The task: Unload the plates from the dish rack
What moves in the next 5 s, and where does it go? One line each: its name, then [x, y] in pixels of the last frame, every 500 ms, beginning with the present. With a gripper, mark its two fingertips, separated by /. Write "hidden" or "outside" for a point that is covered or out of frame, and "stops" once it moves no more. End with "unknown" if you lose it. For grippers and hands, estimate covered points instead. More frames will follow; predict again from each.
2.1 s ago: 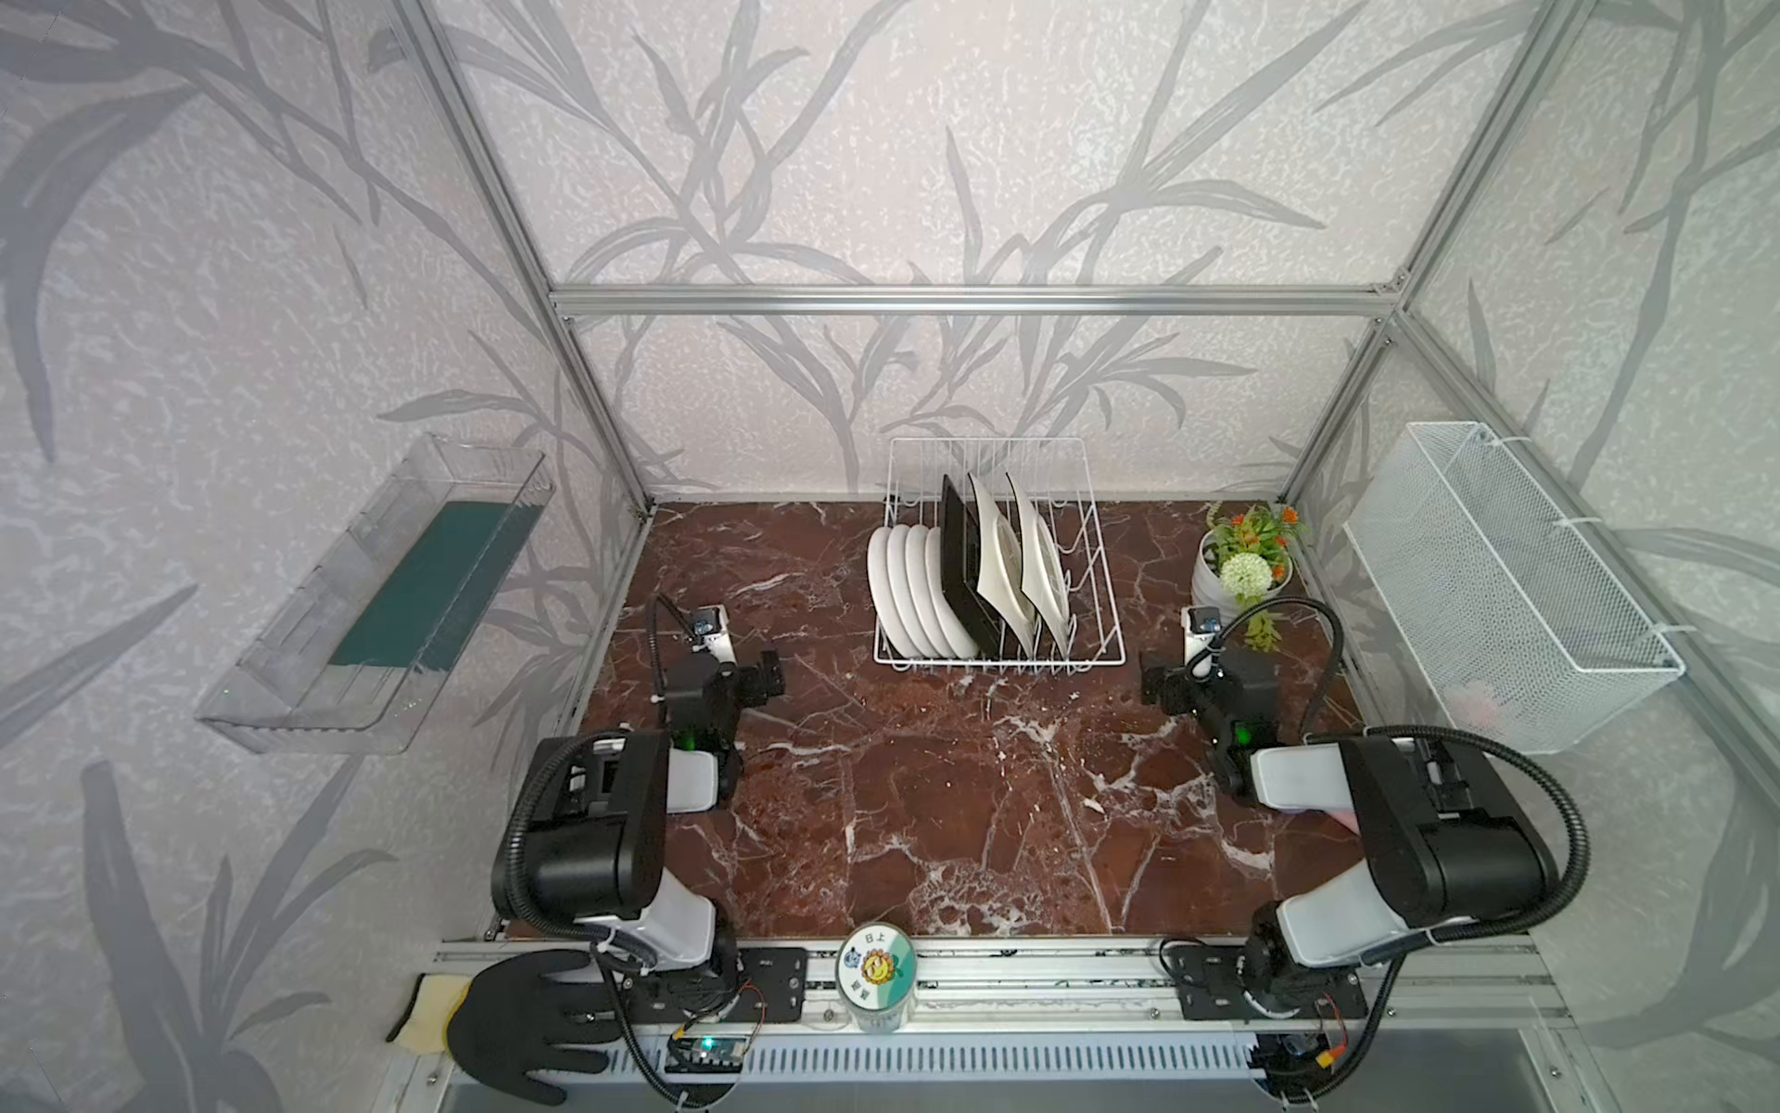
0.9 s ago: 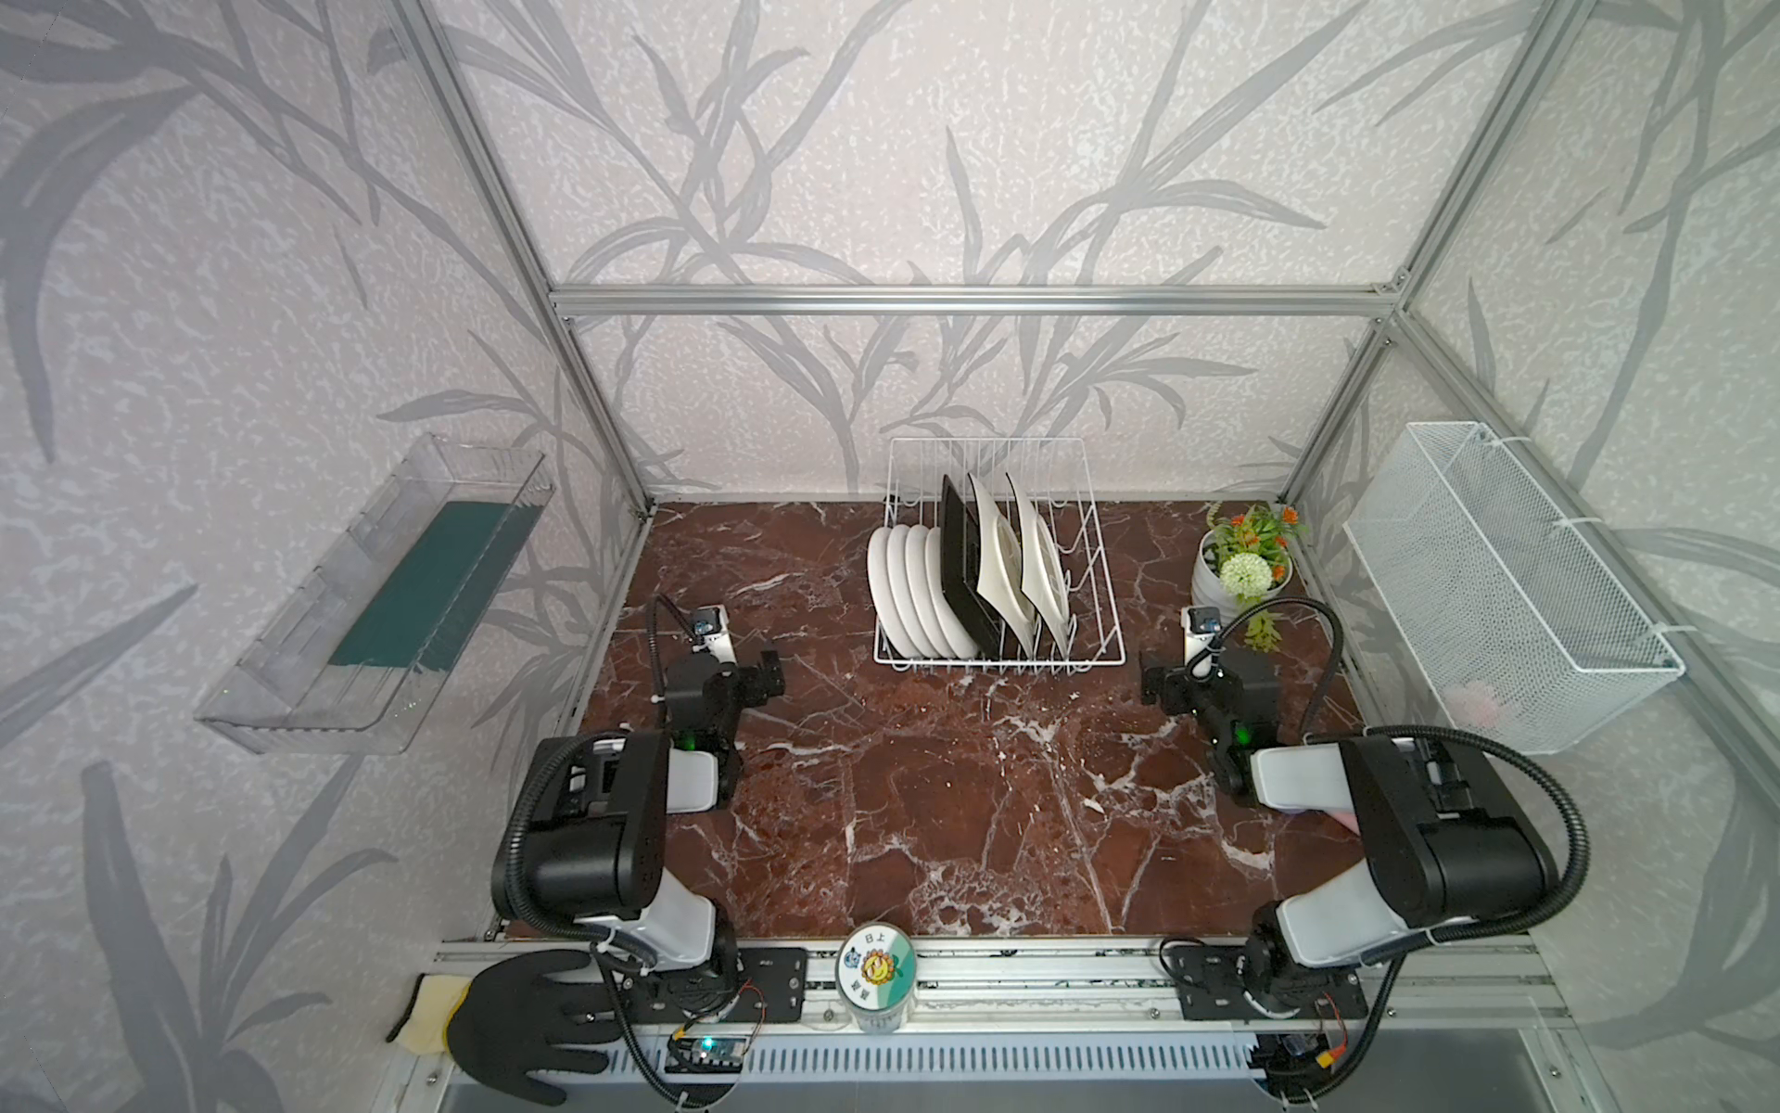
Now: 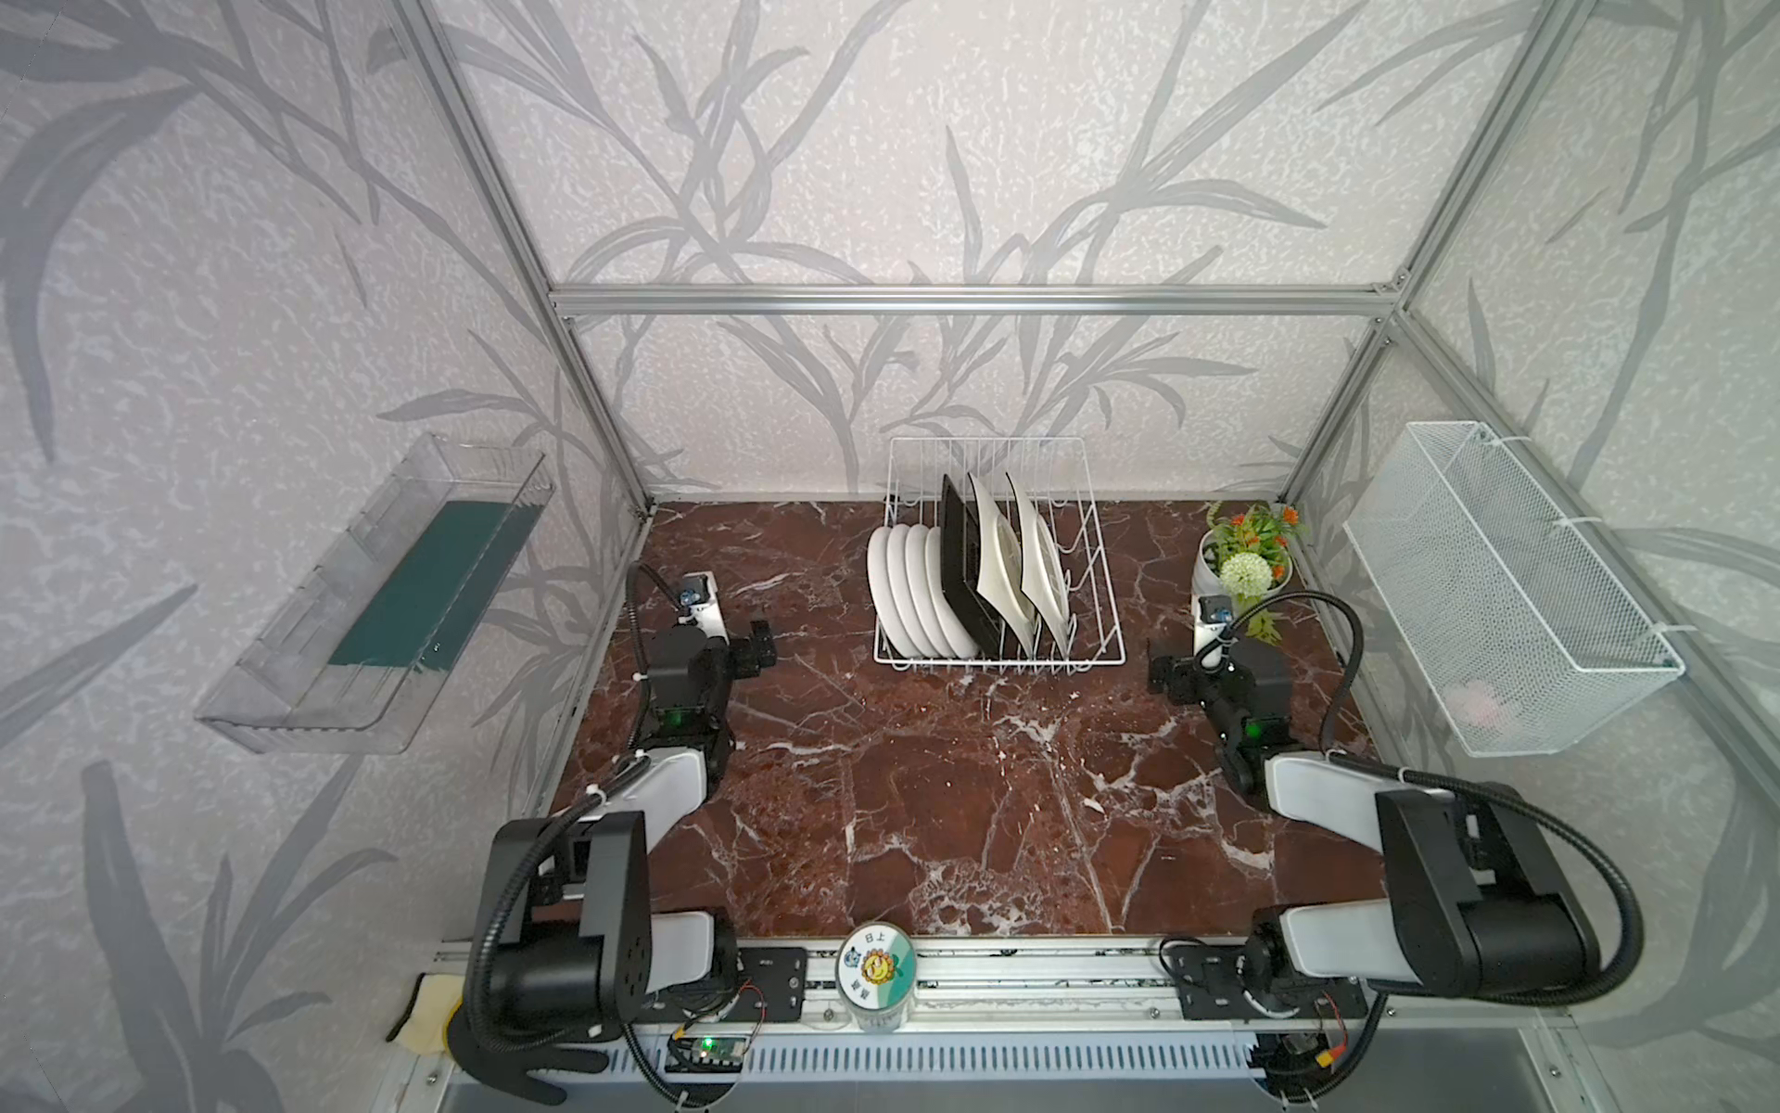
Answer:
robot's left gripper: [695, 617]/[761, 610] [698, 557]/[765, 549] [780, 518]/[836, 510] [880, 523]/[929, 504] [932, 542]/[976, 528] [935, 544]/[972, 535] [950, 547]/[976, 541] [953, 554]/[975, 549] [959, 558]/[977, 554] stops
robot's right gripper: [1150, 642]/[1219, 635] [1178, 589]/[1255, 586] [1158, 580]/[1230, 570] [1139, 598]/[1206, 587] [1129, 596]/[1192, 583] [1120, 599]/[1182, 583] stops

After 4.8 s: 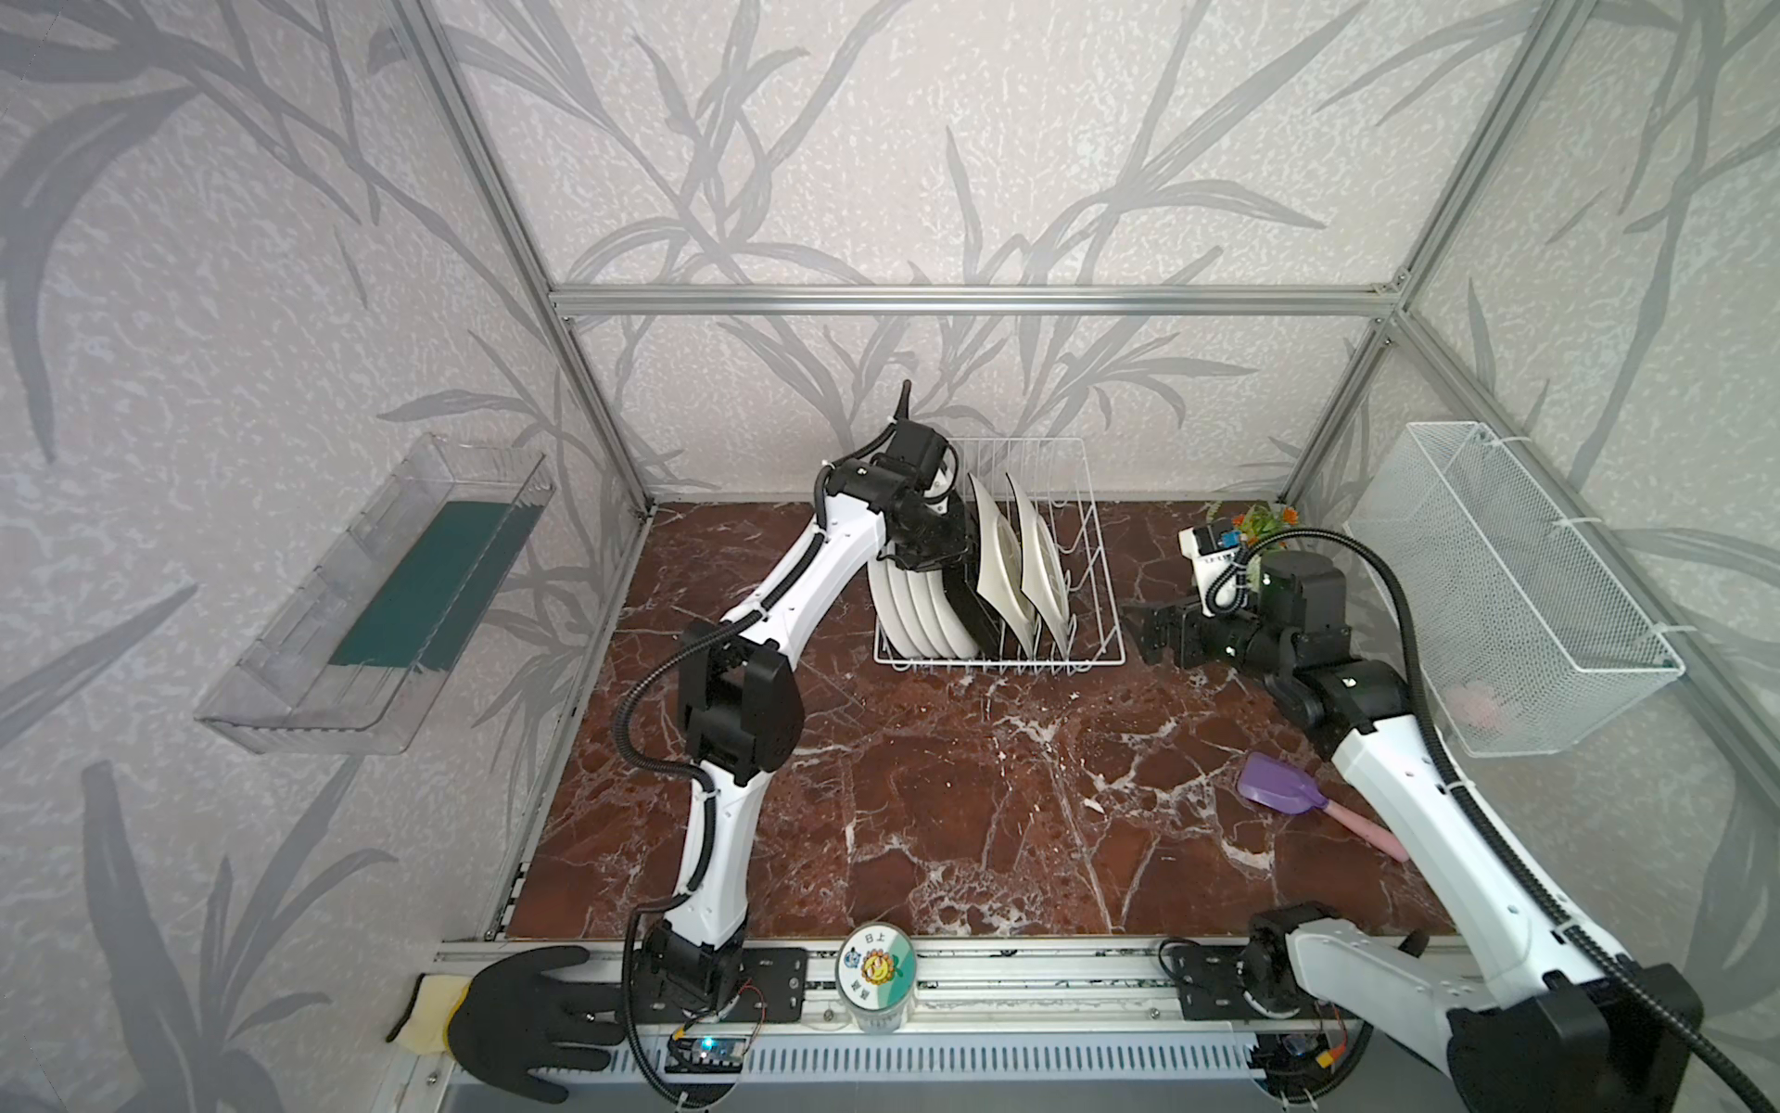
square floral plate with black underside: [968, 570] [969, 569] [971, 568] [971, 568] [971, 568] [971, 568] [971, 568] [967, 564] [963, 558] [957, 546] [949, 532]
robot's left gripper: [965, 562]/[977, 559] [973, 560]/[980, 557] [973, 560]/[980, 557] [974, 559]/[980, 557] [972, 559]/[979, 556] [972, 559]/[978, 556] [971, 558]/[978, 556] [969, 553]/[975, 551] [966, 541]/[972, 538] [963, 536]/[969, 534] [949, 524]/[956, 521]

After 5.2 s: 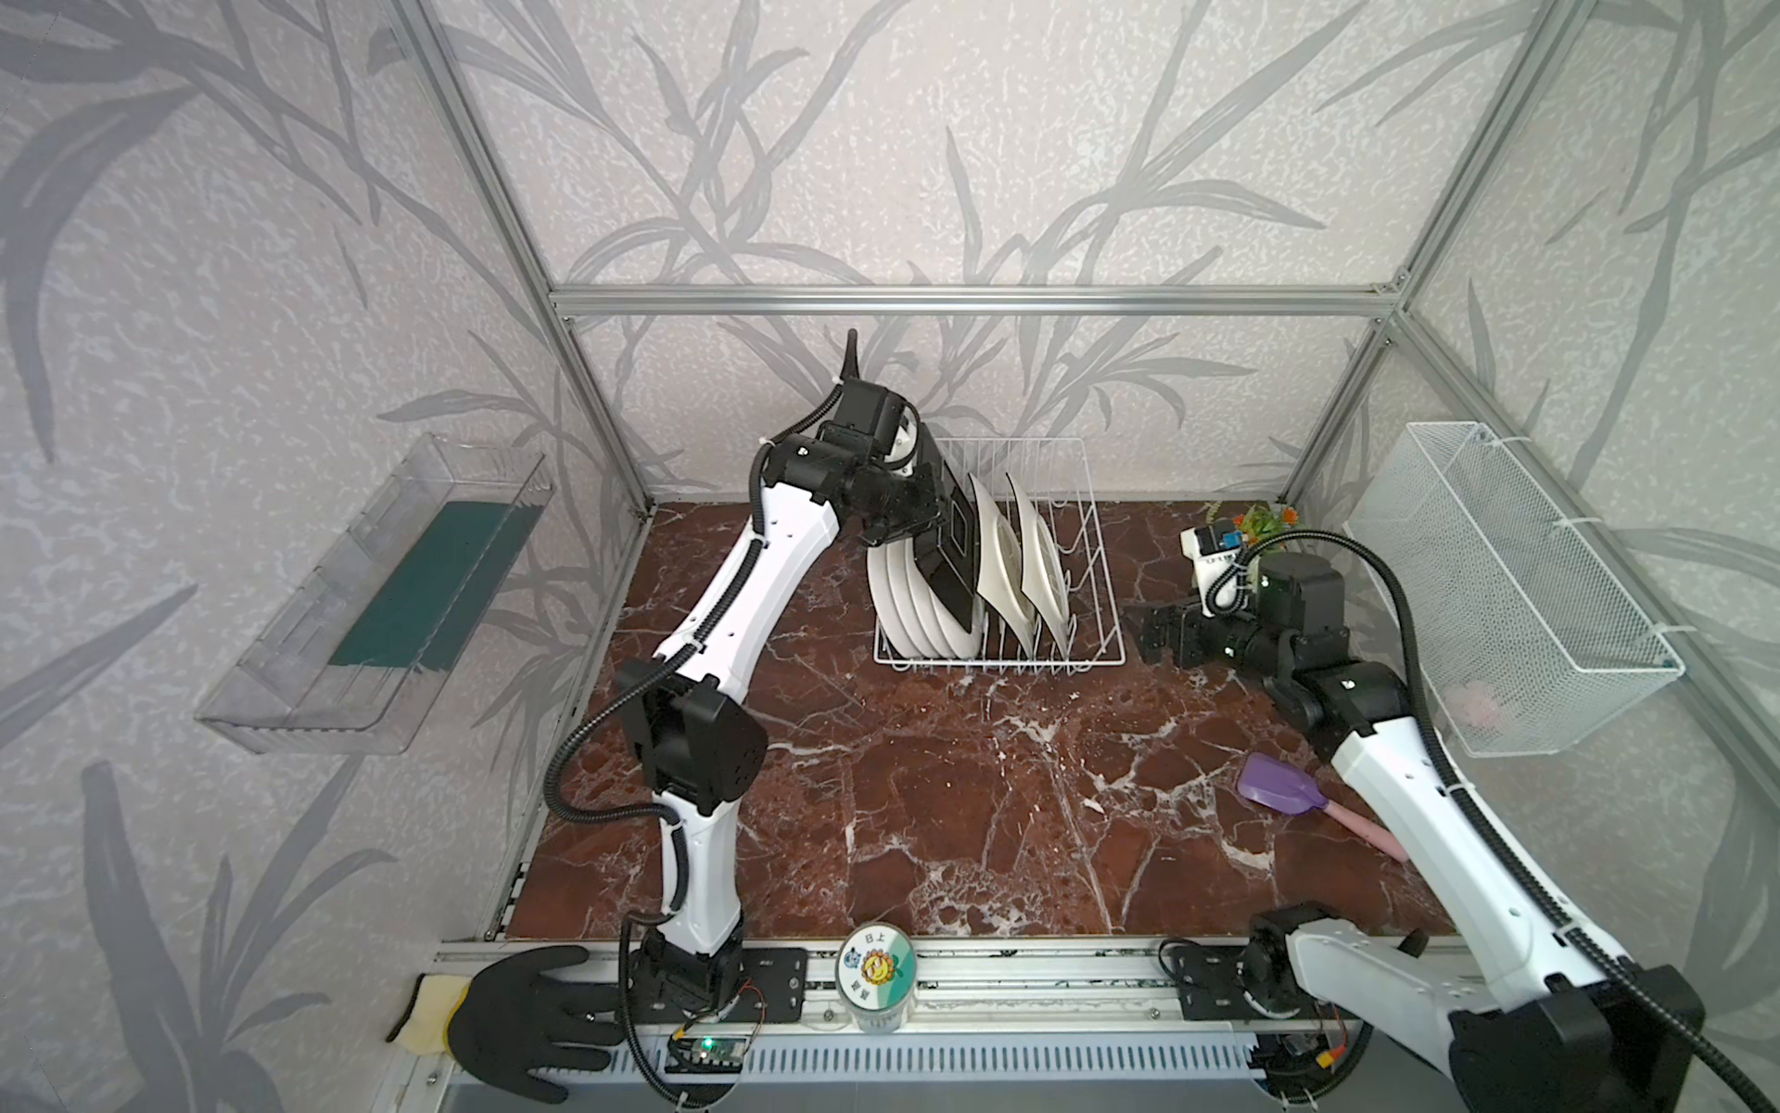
square floral plate with black underside: [946, 526] [940, 518] [926, 498] [912, 458] [911, 461] [912, 450] [943, 471] [949, 489] [967, 506] stops
robot's left gripper: [943, 519]/[949, 517] [936, 511]/[943, 508] [921, 493]/[927, 490] [910, 453]/[916, 451] [914, 476]/[921, 477] [901, 457]/[908, 461] [918, 504]/[924, 510] [920, 504]/[924, 512] [938, 543]/[939, 551] [951, 534]/[951, 542] [955, 532]/[956, 540]
robot's right gripper: [1121, 611]/[1185, 595] [1116, 610]/[1181, 594] [1109, 613]/[1173, 596] [1107, 610]/[1171, 592] [1102, 565]/[1162, 555] [1095, 527]/[1148, 526] [1112, 461]/[1157, 482] [1097, 453]/[1129, 487] [1083, 434]/[1111, 470] [1049, 459]/[1079, 497] [1030, 482]/[1056, 513]

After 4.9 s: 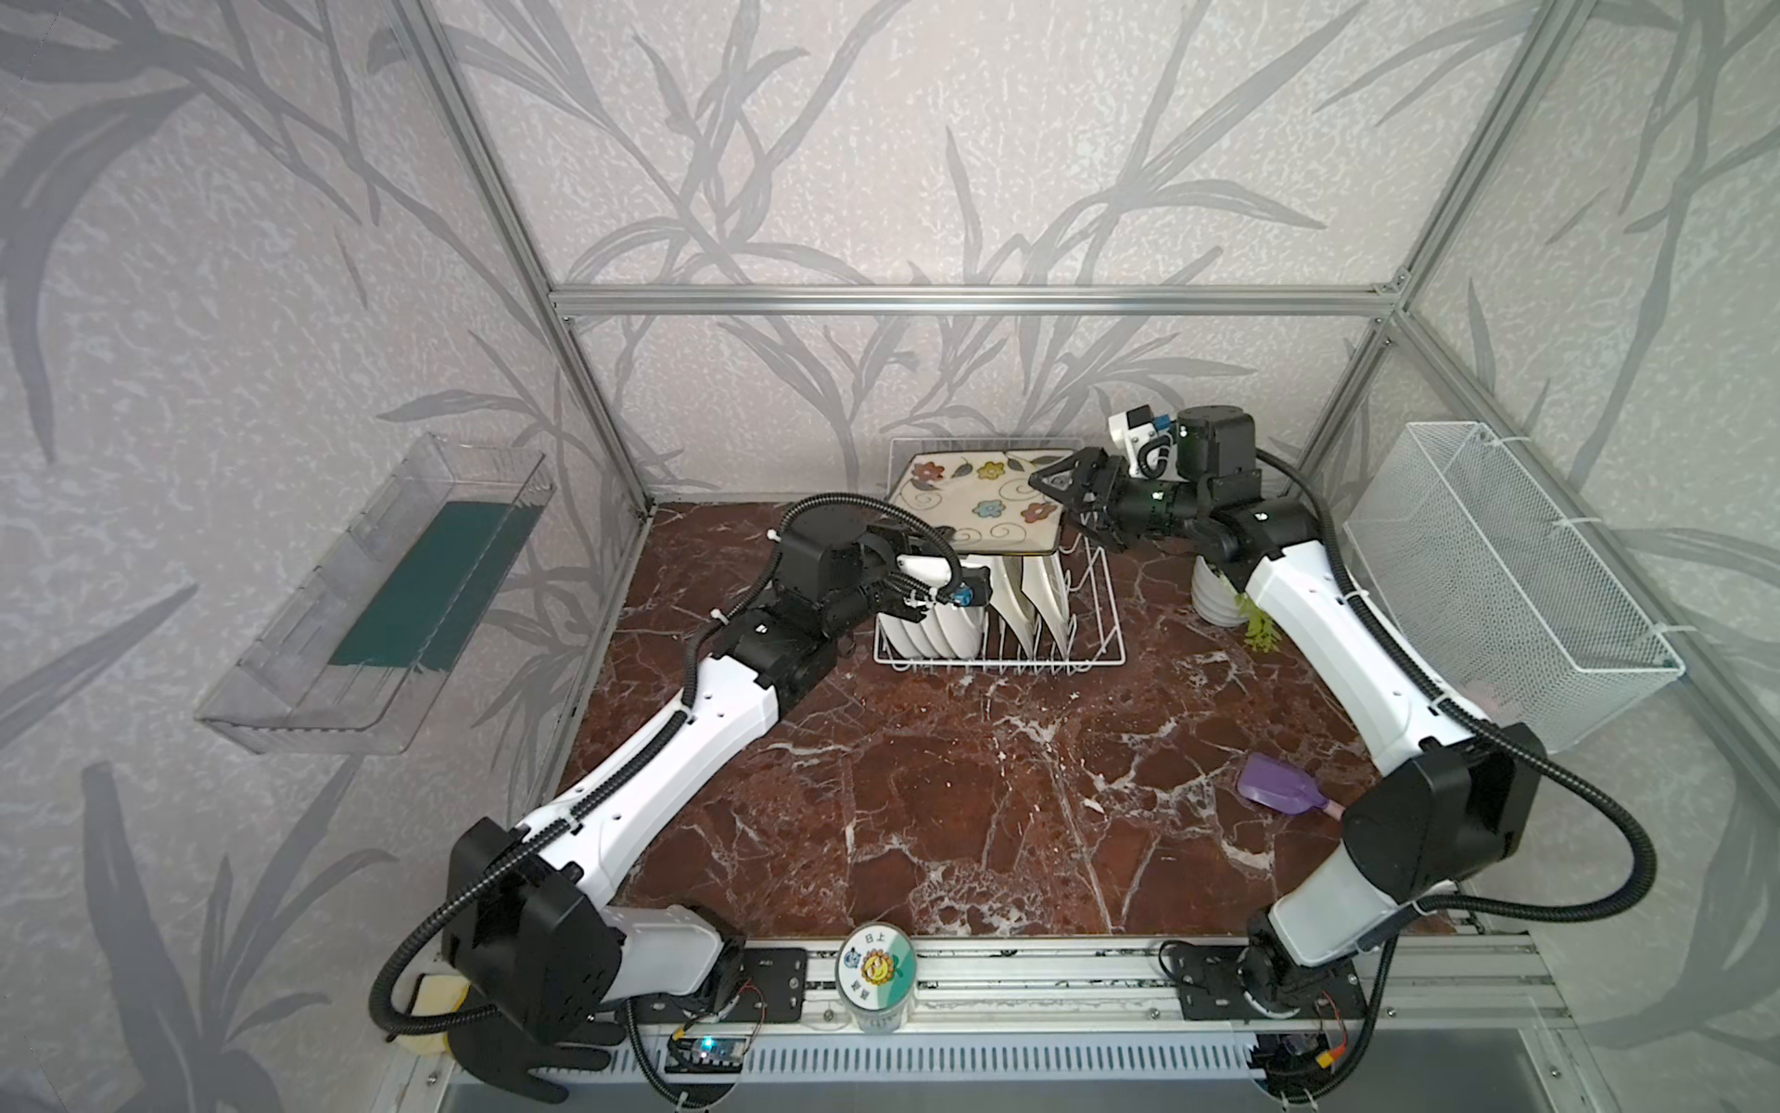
square floral plate with black underside: [976, 501] [979, 504] [981, 508] [985, 511] [990, 513] [994, 513] [1016, 495] [1041, 480] [1057, 476] [1054, 473] [1029, 484]
robot's left gripper: [953, 533]/[954, 541] [958, 536]/[959, 544] [955, 542]/[956, 550] [955, 541]/[955, 548] [957, 526]/[959, 548] [953, 491]/[963, 560] [945, 482]/[960, 552] [915, 473]/[941, 543] [841, 412]/[907, 473] [872, 454]/[919, 476] [922, 471]/[949, 469]
robot's right gripper: [1031, 479]/[1059, 513] [1020, 484]/[1039, 508] [1023, 496]/[1032, 508] [1025, 495]/[1031, 505] [1034, 488]/[1037, 497] [1038, 494]/[1041, 503] [1066, 477]/[1068, 485] [1102, 459]/[1104, 468] [1113, 451]/[1115, 458] [1109, 441]/[1111, 447] [1079, 450]/[1080, 454]

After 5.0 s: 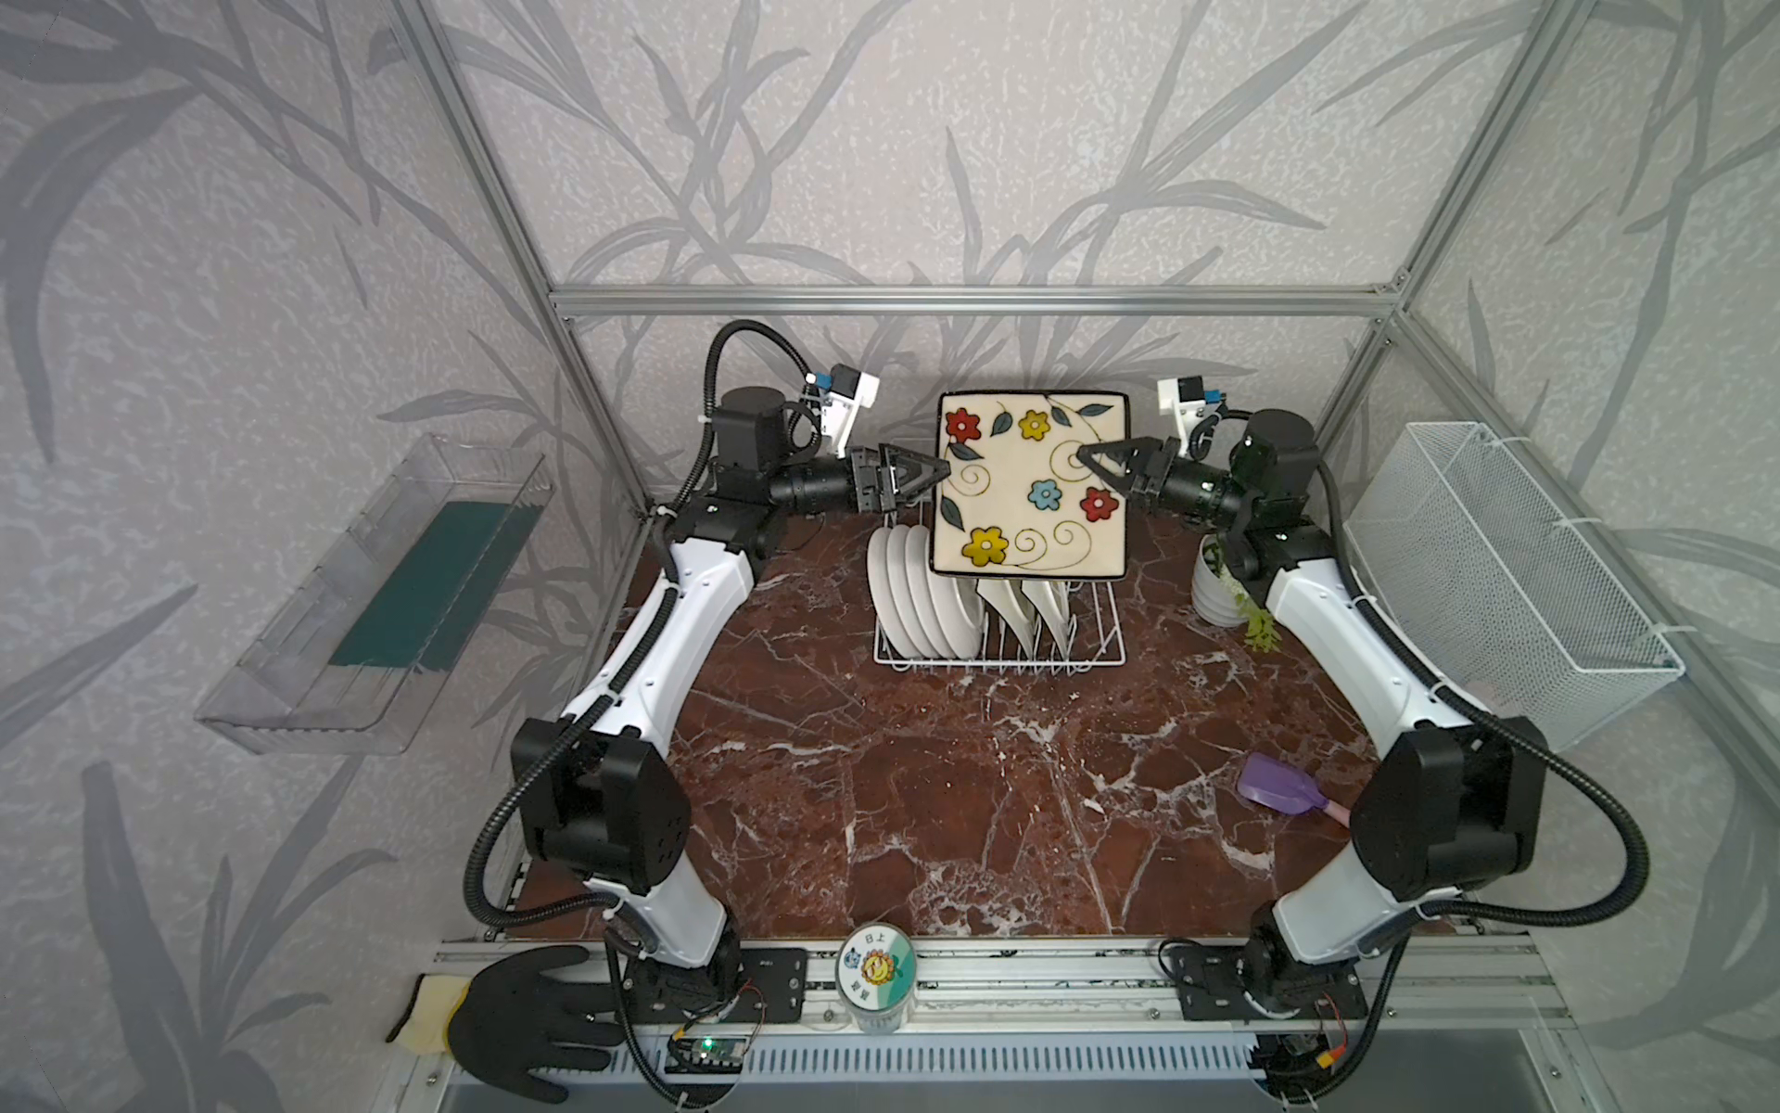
square floral plate with black underside: [1029, 484] [1017, 486] [1010, 487] [1012, 490] [1014, 498] [988, 493] [937, 462] [837, 451] [793, 512] [763, 540] [745, 536]
robot's left gripper: [922, 471]/[949, 469] [960, 494]/[984, 492] [968, 499]/[981, 498] [972, 496]/[978, 496] [970, 504]/[975, 503] [958, 503]/[963, 500] [895, 474]/[902, 470] [797, 469]/[805, 464] [759, 532]/[767, 524] [730, 556]/[737, 548] [716, 561]/[722, 552]
robot's right gripper: [1079, 450]/[1080, 454] [1059, 452]/[1059, 456] [1058, 450]/[1058, 454] [1059, 452]/[1059, 455] [1058, 447]/[1061, 460] [1065, 448]/[1083, 470] [1085, 488]/[1128, 481] [1020, 586]/[1069, 546] [979, 625]/[1025, 573] stops

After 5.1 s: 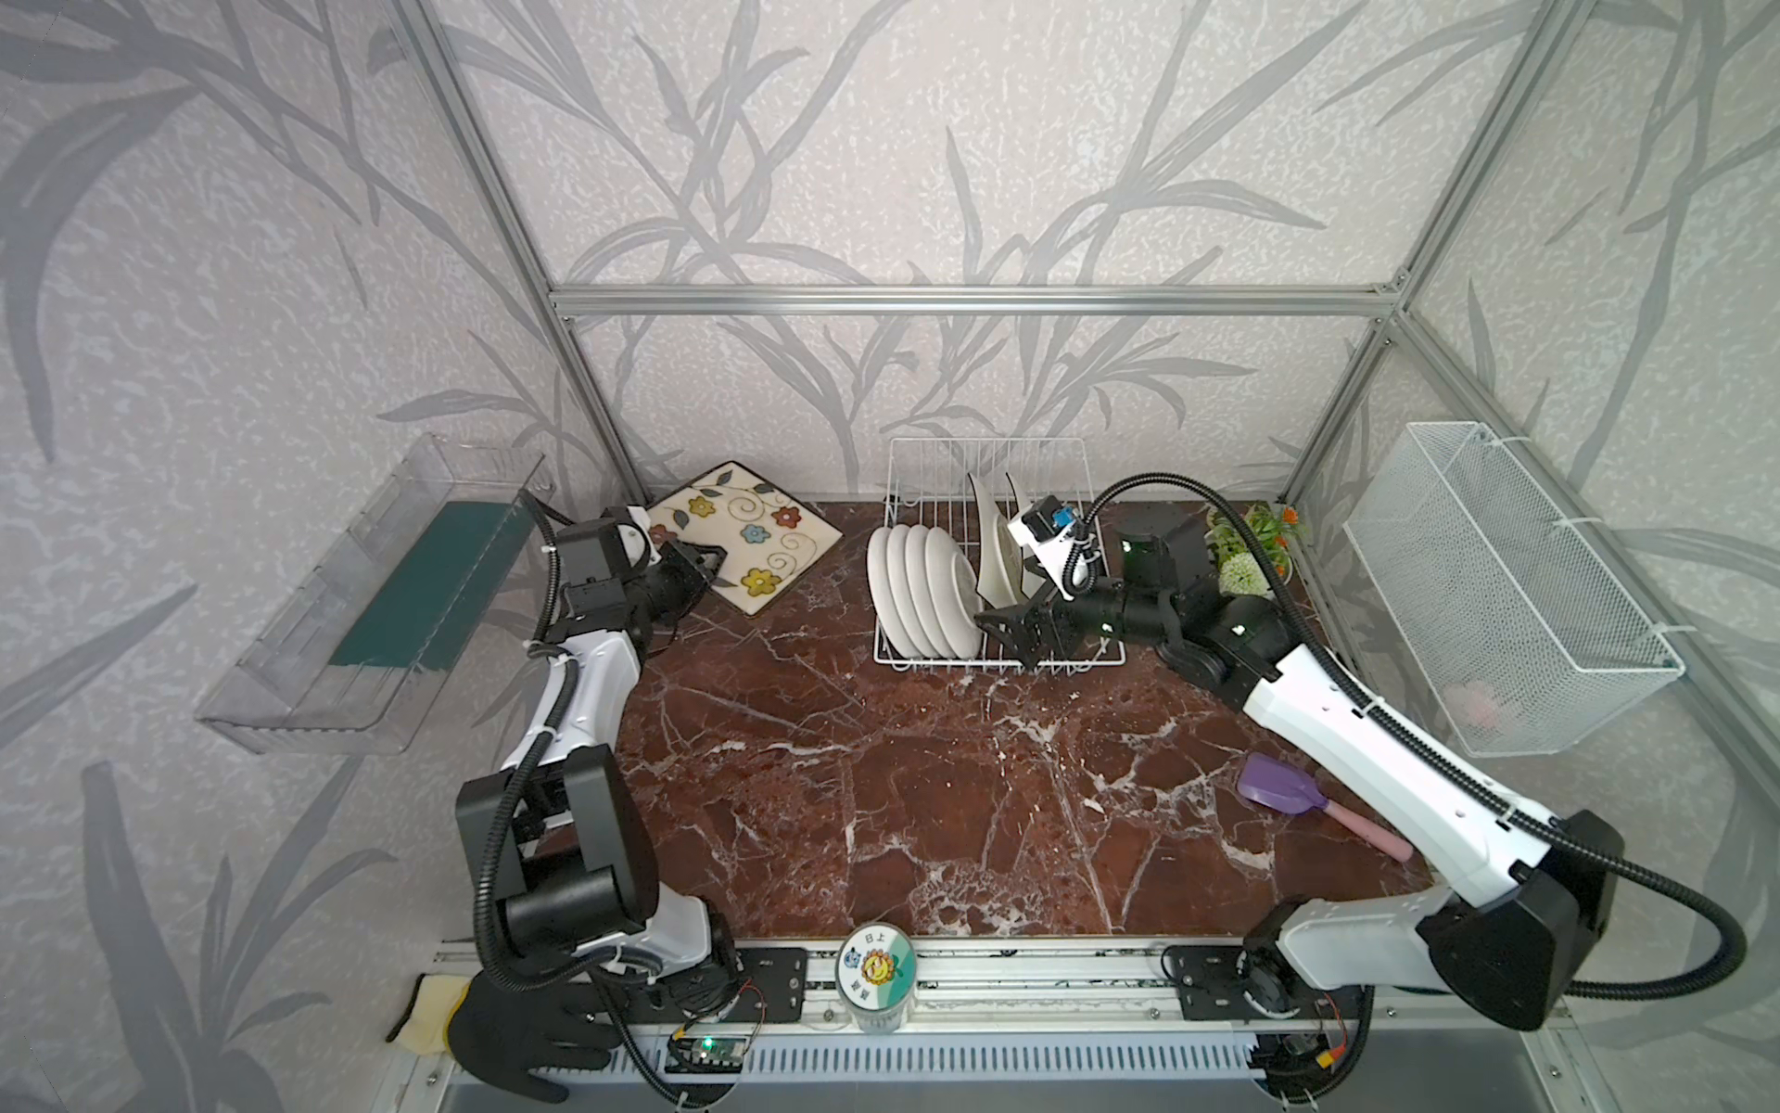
square floral plate with black underside: [743, 534] [747, 564] [752, 580] [762, 590] [763, 594] stops
robot's left gripper: [716, 560]/[722, 551] [724, 598]/[728, 588] [740, 607]/[744, 597] [747, 617]/[750, 607] [752, 622]/[755, 612] [754, 625]/[757, 613] [754, 641]/[761, 613] [751, 661]/[762, 623] [732, 665]/[752, 620] [712, 582]/[752, 540] [775, 496]/[827, 472]
robot's right gripper: [976, 620]/[1023, 567] [977, 619]/[1025, 566] [978, 618]/[1026, 565] [978, 617]/[1027, 565] [979, 618]/[1028, 565] [979, 618]/[1028, 565] [980, 618]/[1029, 565] [983, 617]/[1032, 564] [983, 615]/[1034, 564] [1009, 591]/[1064, 548] [1047, 579]/[1104, 546]

